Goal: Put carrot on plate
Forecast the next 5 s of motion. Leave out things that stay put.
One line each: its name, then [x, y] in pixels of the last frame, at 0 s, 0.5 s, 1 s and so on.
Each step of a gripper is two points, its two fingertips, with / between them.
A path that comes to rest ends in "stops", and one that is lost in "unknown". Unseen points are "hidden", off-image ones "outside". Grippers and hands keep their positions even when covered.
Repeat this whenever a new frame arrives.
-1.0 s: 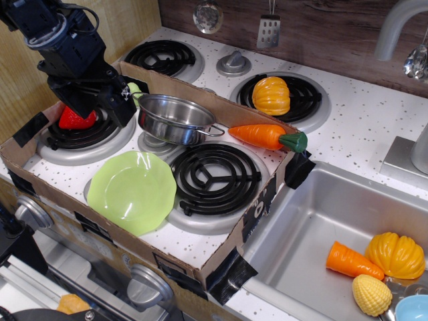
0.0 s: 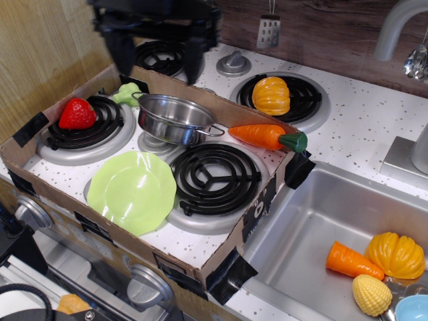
orange toy carrot with green stem: [268, 137] [268, 137] [268, 137] [268, 137] [265, 136] [255, 137] [237, 132] [198, 111] [141, 94] [130, 137] [155, 166]
small steel pot: [177, 120] [177, 120] [177, 120] [177, 120] [177, 120] [177, 120] [173, 117] [164, 115] [158, 114] stops
black robot gripper: [126, 75]/[192, 83] [189, 102]/[249, 95] [245, 128]/[293, 112] [237, 143]/[281, 123] [237, 154]/[280, 128] [246, 161]/[278, 139] [247, 159]/[263, 148] [205, 139]/[225, 128] [142, 124]/[167, 112] [137, 167]/[157, 153] [168, 197]/[185, 179]

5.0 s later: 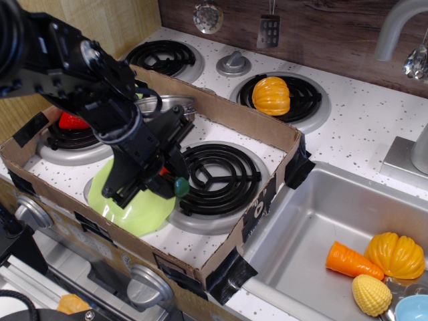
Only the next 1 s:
orange toy carrot with green stem: [155, 166] [140, 222] [136, 228]
black robot gripper: [168, 197]/[185, 179] [158, 179]/[195, 145] outside

